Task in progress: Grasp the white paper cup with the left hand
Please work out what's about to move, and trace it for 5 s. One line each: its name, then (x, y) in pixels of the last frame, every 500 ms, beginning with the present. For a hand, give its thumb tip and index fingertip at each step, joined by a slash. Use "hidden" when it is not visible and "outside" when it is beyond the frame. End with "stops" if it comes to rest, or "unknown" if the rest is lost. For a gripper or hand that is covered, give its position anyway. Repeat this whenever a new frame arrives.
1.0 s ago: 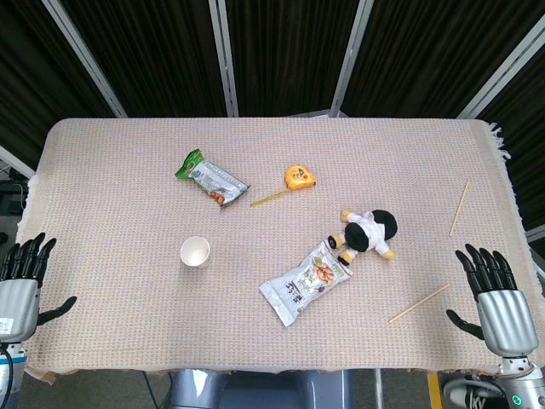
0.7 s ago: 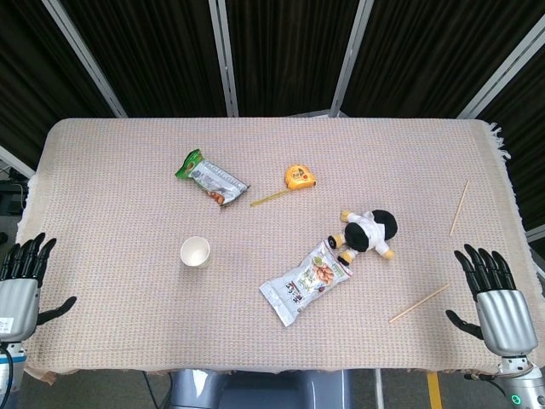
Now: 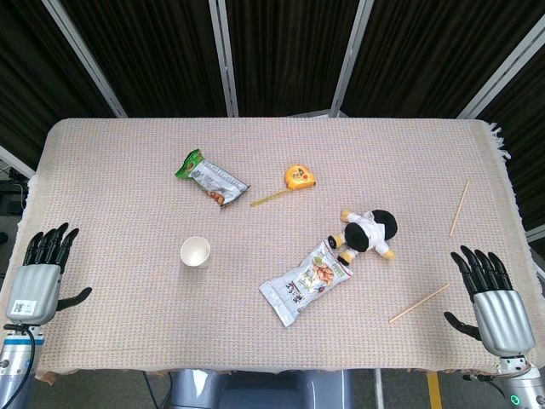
white paper cup: (196, 253) (196, 253) (196, 253) (197, 254) (209, 256) (203, 261) (193, 253) (192, 256) (198, 258) (213, 256) (205, 259)
left robot hand: (91, 289)/(78, 228) (138, 273)/(141, 225) (181, 273)/(191, 221) (194, 271)/(201, 231) (210, 268)/(211, 241) (203, 272)/(202, 247) (189, 272)/(192, 227) (199, 272)/(205, 240) (208, 272)/(211, 244) (225, 269)/(223, 244) (213, 269)/(209, 246)

